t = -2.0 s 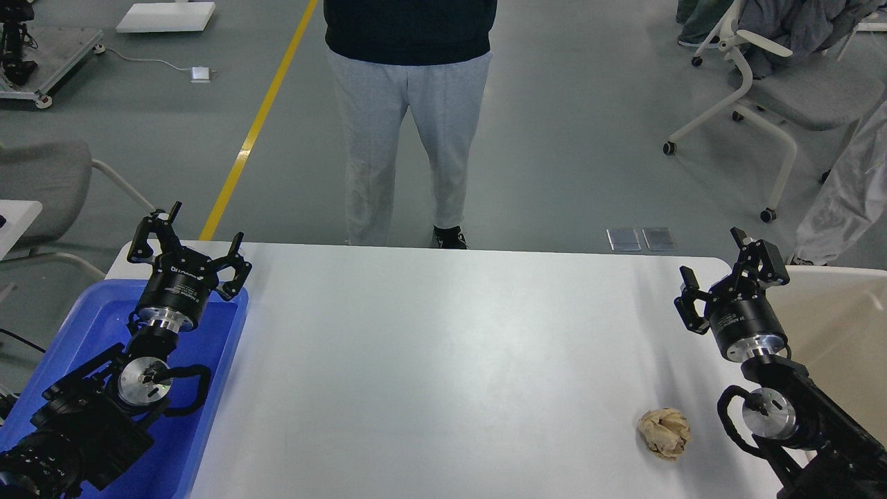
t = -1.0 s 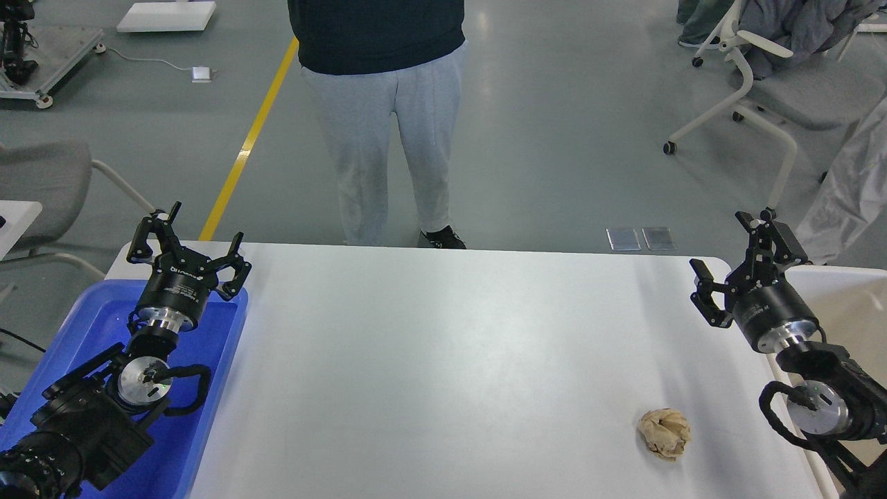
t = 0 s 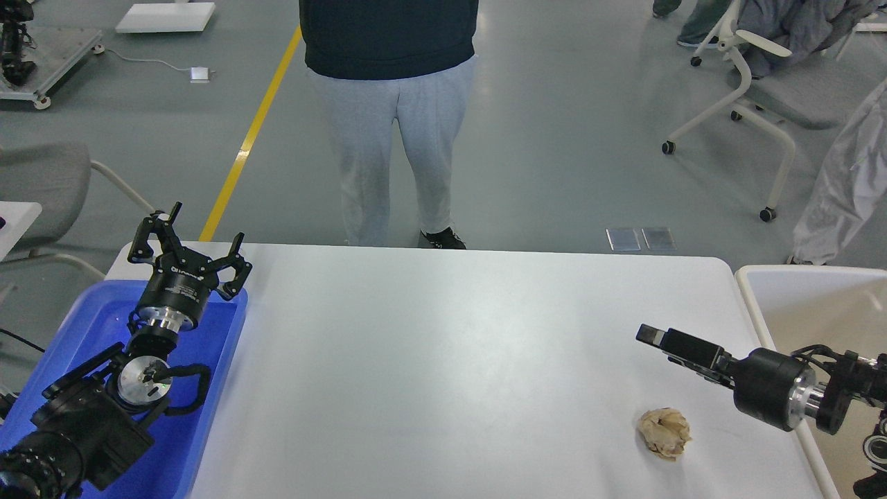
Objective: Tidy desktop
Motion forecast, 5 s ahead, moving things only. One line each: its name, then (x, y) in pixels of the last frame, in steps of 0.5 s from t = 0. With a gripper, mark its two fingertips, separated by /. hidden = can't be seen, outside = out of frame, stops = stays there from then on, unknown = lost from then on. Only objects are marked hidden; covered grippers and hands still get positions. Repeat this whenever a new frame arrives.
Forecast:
crumpled brown paper ball: (665, 432) (665, 432) (665, 432) (665, 432) (664, 432) (663, 432) (661, 432) (656, 419) (675, 371) (700, 322) (742, 283)
robot's right gripper: (635, 328)/(664, 344) (650, 387)/(690, 376) (632, 404)/(670, 384) (628, 414)/(665, 394) (628, 415)/(666, 396) (625, 428)/(662, 408) (628, 428)/(656, 411) (639, 411)/(639, 411) (640, 377)/(640, 377) (680, 311)/(680, 311) (719, 263)/(719, 263)

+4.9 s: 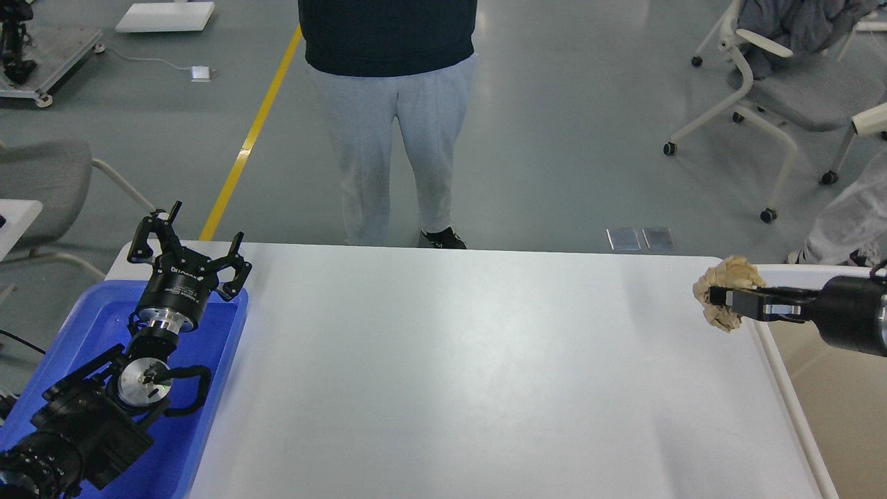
crumpled brown paper ball: (729, 292) (795, 244) (858, 256) (884, 300) (882, 337) (880, 374) (882, 374) (863, 371) hidden hidden hidden
robot's right gripper: (712, 274)/(712, 274) (752, 225)/(752, 225) (859, 225)/(859, 225) outside outside outside outside outside outside outside/(854, 308) (849, 226)/(789, 262)

